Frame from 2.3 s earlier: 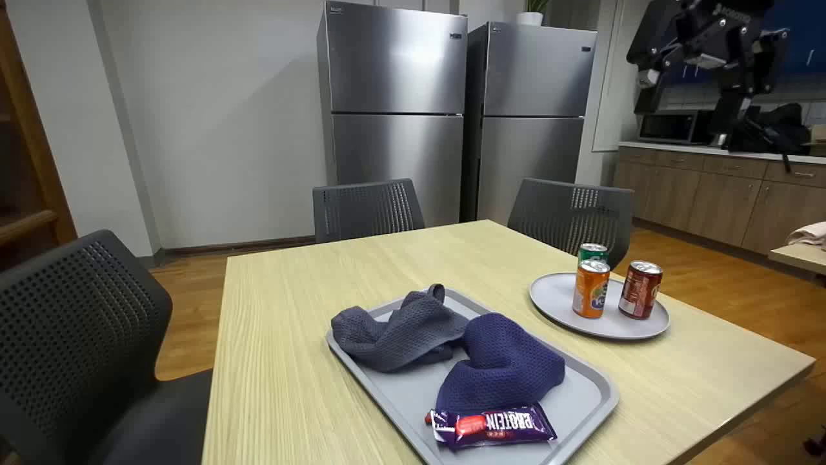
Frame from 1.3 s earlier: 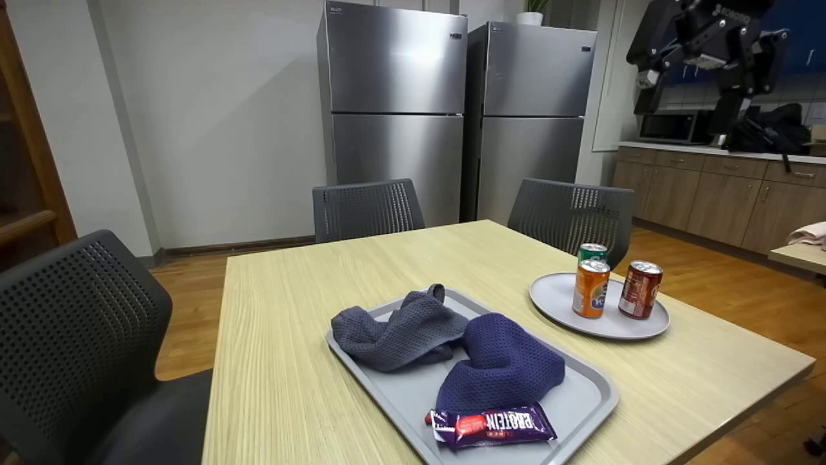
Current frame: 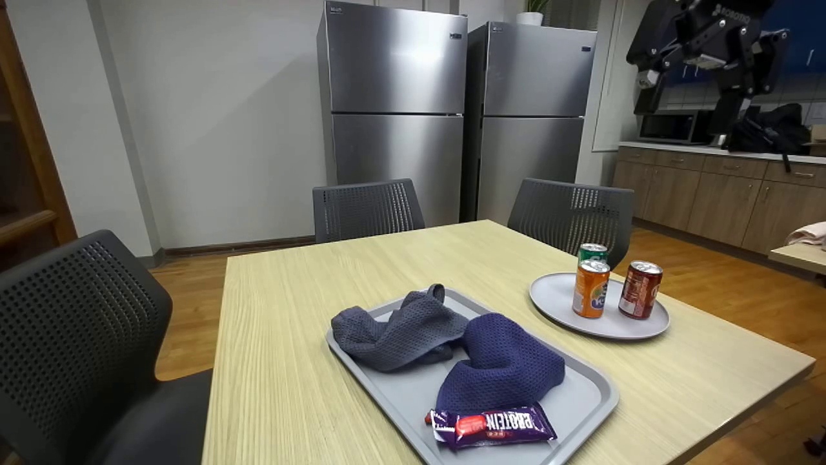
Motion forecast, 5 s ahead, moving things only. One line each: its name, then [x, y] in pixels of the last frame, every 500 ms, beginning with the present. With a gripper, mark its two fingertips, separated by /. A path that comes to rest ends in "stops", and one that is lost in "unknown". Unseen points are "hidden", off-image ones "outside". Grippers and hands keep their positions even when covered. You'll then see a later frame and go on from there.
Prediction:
gripper: [713, 133]/[648, 115] [708, 145]/[645, 130] [669, 200]/[612, 195] [625, 242]/[573, 245] [604, 273]/[554, 279] [603, 272]/[553, 278] [586, 296]/[538, 305] [558, 314]/[511, 324] [541, 334]/[491, 341] [522, 346]/[471, 352] [519, 365]/[468, 374]

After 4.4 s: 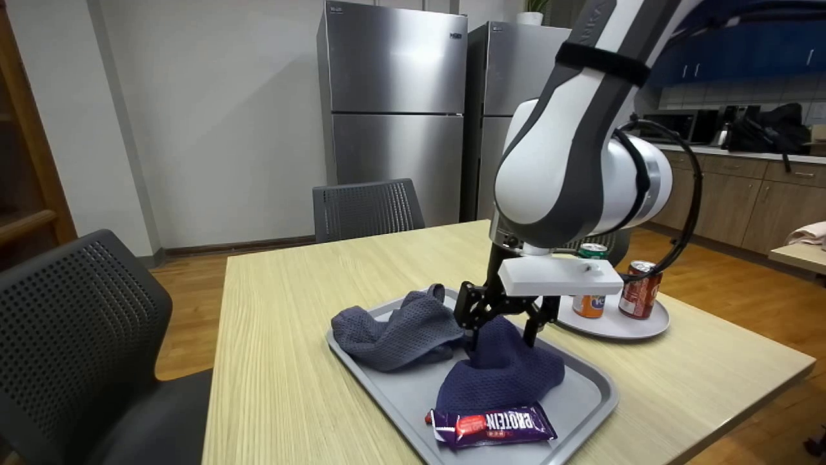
navy blue cloth: [499, 369] [499, 372] [497, 373] [496, 371] [497, 361] [501, 342] [505, 321] [519, 286] [518, 276] [510, 274] [514, 270]
gripper: [525, 342]/[474, 348] [519, 363]/[468, 372] [517, 367]/[473, 375] [507, 370]/[492, 373] [501, 370]/[494, 371] [500, 349]/[493, 350] [512, 308]/[504, 308] [526, 279]/[519, 278] [524, 268]/[517, 268] [515, 268]/[509, 268] [521, 265]/[515, 264]

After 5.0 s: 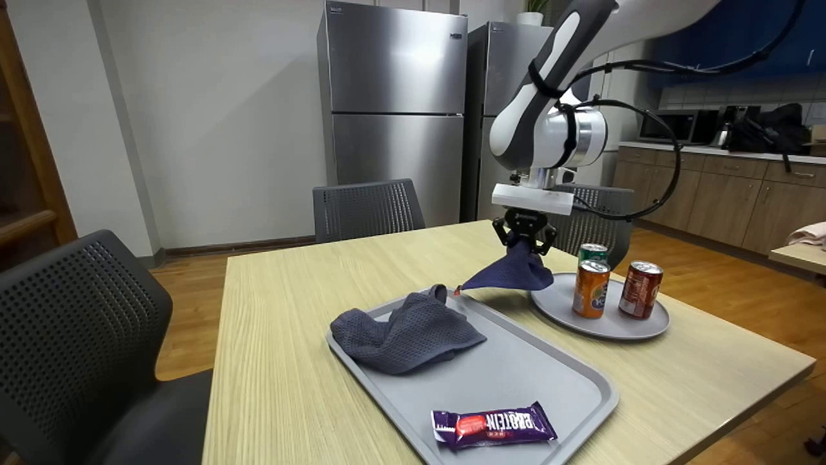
gripper: [521, 265]/[515, 264] [528, 262]/[522, 261] [517, 259]/[511, 258] [516, 266]/[504, 263] [525, 264]/[490, 258] [509, 255]/[469, 250] [500, 281]/[454, 278] [487, 285]/[440, 283] [473, 288]/[427, 288] [449, 291]/[404, 295] [433, 308]/[389, 317]

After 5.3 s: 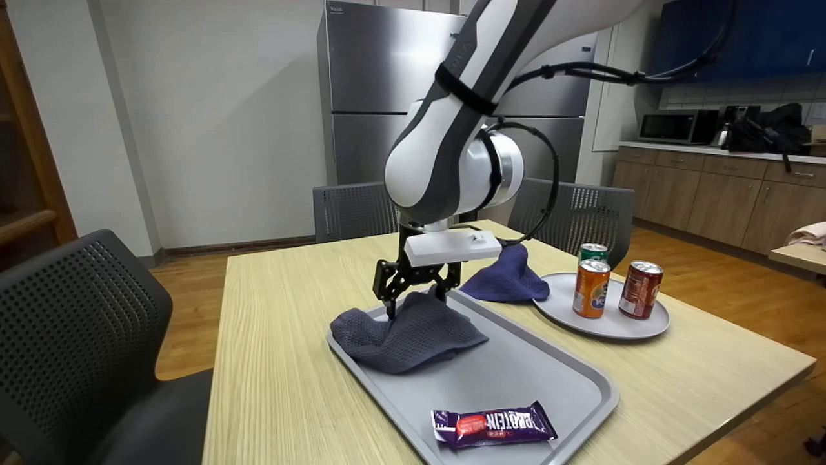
dark grey cloth: [407, 335] [409, 336] [412, 337] [413, 338] [408, 336] [387, 334] [366, 332] [336, 345] [290, 377] [260, 387] [261, 389]
gripper: [436, 307]/[393, 317] [449, 316]/[408, 329] [447, 321]/[411, 333] [435, 331]/[423, 334] [429, 324]/[425, 325] [420, 288]/[416, 289] [386, 279]/[380, 280] [338, 316]/[331, 318] [298, 343]/[290, 344] [269, 345]/[262, 346] [281, 344]/[274, 345]

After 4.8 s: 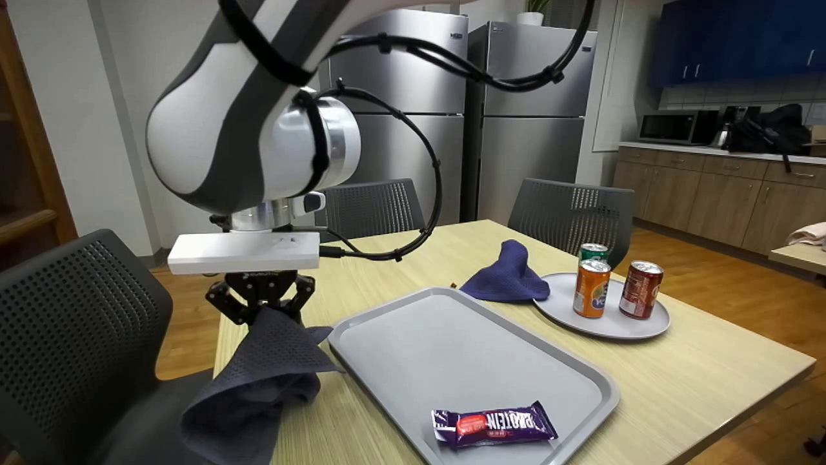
dark grey cloth: [254, 387] [271, 391] stops
gripper: [273, 343]/[266, 344] [294, 355]/[288, 357] [307, 351]/[273, 358] [319, 311]/[254, 322] [347, 305]/[279, 325] [399, 320]/[338, 352] [468, 331]/[429, 378] [481, 334]/[448, 383] stops

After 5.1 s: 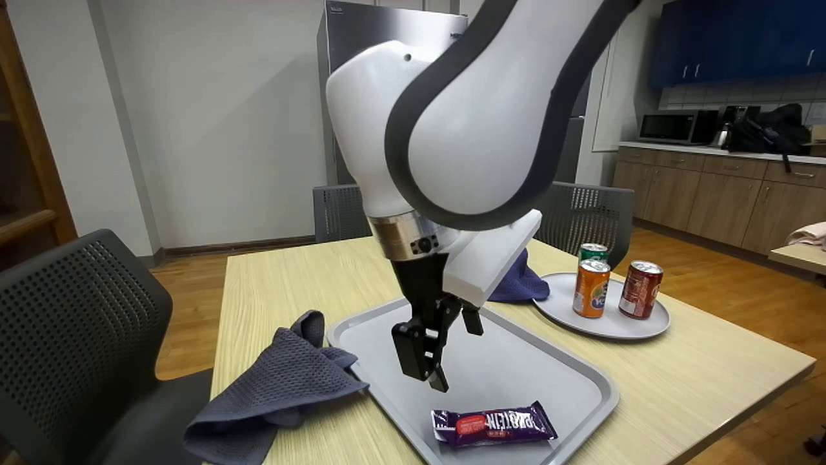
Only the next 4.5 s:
purple protein bar: [493, 426] [493, 426] [493, 426] [493, 426] [495, 423] [497, 419] [493, 411] [479, 393] [450, 389] [404, 396]
gripper: [472, 334]/[443, 385] [480, 352]/[455, 405] [498, 367]/[483, 422] [497, 382]/[488, 440] [498, 389]/[491, 444] [496, 408]/[494, 429] [492, 407]/[491, 416] [480, 385]/[479, 393] [451, 383]/[450, 391] [404, 386]/[402, 395]

